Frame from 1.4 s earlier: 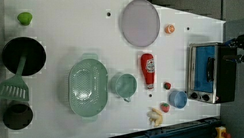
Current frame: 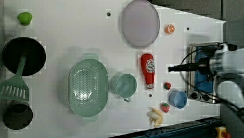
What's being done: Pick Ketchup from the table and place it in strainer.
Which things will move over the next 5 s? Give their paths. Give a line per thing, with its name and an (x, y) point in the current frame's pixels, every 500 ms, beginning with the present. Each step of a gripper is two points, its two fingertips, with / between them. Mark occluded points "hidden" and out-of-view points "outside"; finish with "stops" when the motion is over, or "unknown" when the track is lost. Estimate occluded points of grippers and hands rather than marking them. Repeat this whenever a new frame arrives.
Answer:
red plush ketchup bottle: (148, 70) (148, 70) (149, 70) (159, 69) (168, 68) (177, 68) (165, 69) (117, 89) (98, 91) (88, 87) (87, 86)
black robot gripper: (169, 69)/(185, 68) (158, 69)/(173, 69) (148, 70)/(160, 70) (156, 70)/(168, 70) (163, 69)/(175, 69) (170, 68)/(182, 69) (156, 69)/(170, 71) (107, 89)/(122, 89) (91, 88)/(105, 88) (86, 81)/(100, 81) (111, 66)/(129, 69)

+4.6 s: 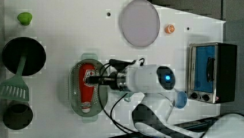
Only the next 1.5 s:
black robot gripper: (85, 80)/(99, 80) (117, 65)/(134, 68) (190, 49)/(198, 65) (228, 53)/(235, 70)

